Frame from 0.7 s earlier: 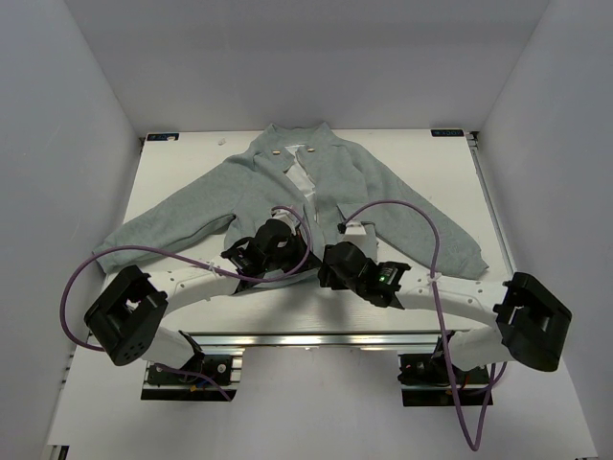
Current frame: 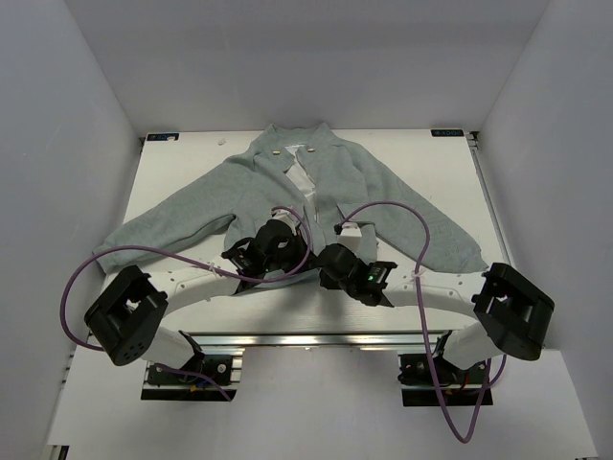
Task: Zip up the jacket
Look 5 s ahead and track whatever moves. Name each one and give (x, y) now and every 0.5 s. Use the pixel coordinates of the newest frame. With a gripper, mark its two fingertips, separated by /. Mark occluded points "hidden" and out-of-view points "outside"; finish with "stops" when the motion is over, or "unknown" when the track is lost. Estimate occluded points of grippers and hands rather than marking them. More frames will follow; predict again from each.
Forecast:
grey zip jacket: (297, 210) (297, 210) (296, 211) (295, 213) (294, 215) (295, 223) (301, 240) (300, 237) stops
robot's left gripper: (321, 262)/(321, 262) (320, 265)/(320, 265) (319, 271)/(319, 271) (321, 267)/(321, 267) (311, 279)/(311, 279) (299, 300)/(299, 300) (284, 327)/(284, 327) (285, 318)/(285, 318) (286, 307)/(286, 307) (276, 312)/(276, 312) (256, 326)/(286, 319)
robot's right gripper: (321, 273)/(326, 273) (326, 273)/(326, 273) (329, 274)/(329, 274) (333, 263)/(333, 263) (331, 261)/(331, 261) (326, 234)/(326, 234) (322, 180)/(322, 180) (322, 168)/(322, 168) (314, 146)/(314, 146) (318, 134)/(318, 134) (315, 144)/(337, 134)

